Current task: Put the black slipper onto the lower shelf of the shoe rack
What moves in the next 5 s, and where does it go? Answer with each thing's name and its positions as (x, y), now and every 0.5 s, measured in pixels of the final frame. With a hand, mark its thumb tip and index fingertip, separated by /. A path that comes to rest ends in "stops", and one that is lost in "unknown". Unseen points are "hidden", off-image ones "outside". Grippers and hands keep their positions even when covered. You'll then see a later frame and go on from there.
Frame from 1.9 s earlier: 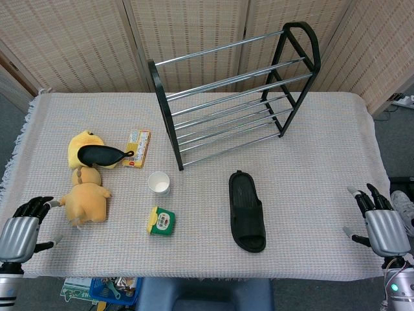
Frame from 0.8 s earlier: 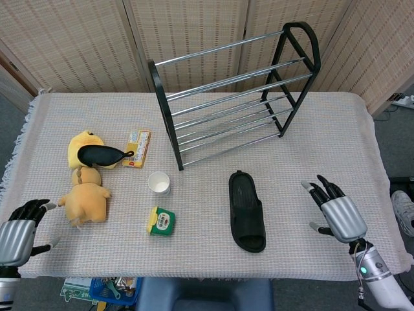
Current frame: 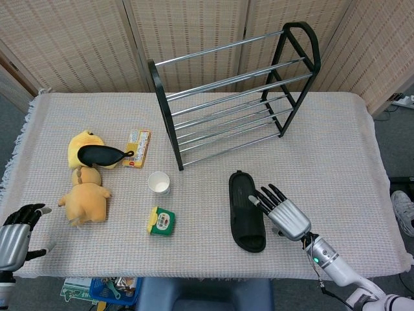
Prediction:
black slipper: (247, 212) (244, 212) (221, 210) (220, 211) (220, 211) (220, 211) (229, 211) (232, 211) (232, 211) (231, 209) (235, 199)
left robot hand: (55, 243)/(51, 210) (56, 251)/(54, 216) (52, 253)/(51, 219) (52, 253)/(51, 220) (55, 255)/(54, 220) (56, 256)/(55, 221) (56, 256)/(56, 221) (59, 255)/(60, 220) (59, 257)/(58, 222) stops
right robot hand: (272, 229)/(249, 197) (256, 229)/(232, 203) (229, 227)/(204, 201) (236, 212)/(215, 180) (240, 209)/(221, 187) (240, 209)/(222, 190) (250, 218)/(231, 198) (265, 219)/(245, 183) (253, 205)/(235, 178) (250, 206)/(236, 186) (255, 201)/(244, 180)

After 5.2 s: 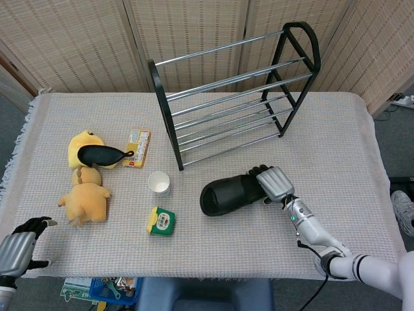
black slipper: (237, 193) (243, 170) (237, 154) (226, 141) (223, 137) (221, 137) (221, 135) stops
left robot hand: (58, 258)/(57, 223) (59, 257)/(59, 222) (57, 259)/(57, 224) (55, 260)/(54, 226) (53, 261)/(52, 227) (52, 263)/(50, 229) (53, 265)/(53, 230) stops
right robot hand: (260, 197)/(249, 174) (265, 179)/(257, 155) (258, 164)/(253, 141) (246, 152)/(245, 130) (243, 148)/(241, 126) (240, 149)/(238, 128) (241, 148)/(237, 122) (248, 147)/(244, 121) (251, 148)/(248, 127) (248, 149)/(245, 129) (247, 153)/(243, 131)

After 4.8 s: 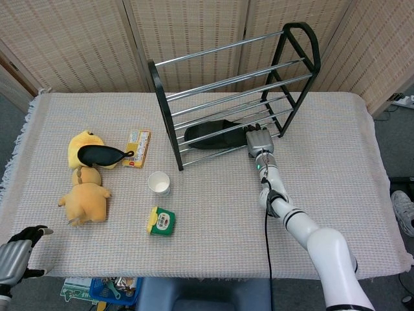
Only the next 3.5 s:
left robot hand: (54, 266)/(53, 231) (56, 267)/(56, 231) (56, 267)/(56, 232) (57, 268)/(57, 232) (55, 269)/(56, 233) (55, 268)/(56, 232) (58, 260)/(58, 225) (65, 247)/(63, 213)
right robot hand: (246, 151)/(243, 130) (248, 156)/(243, 132) (244, 166)/(235, 143) (254, 160)/(246, 137) (251, 164)/(242, 139) (255, 169)/(244, 145) (284, 176)/(277, 147) (326, 205)/(325, 161)

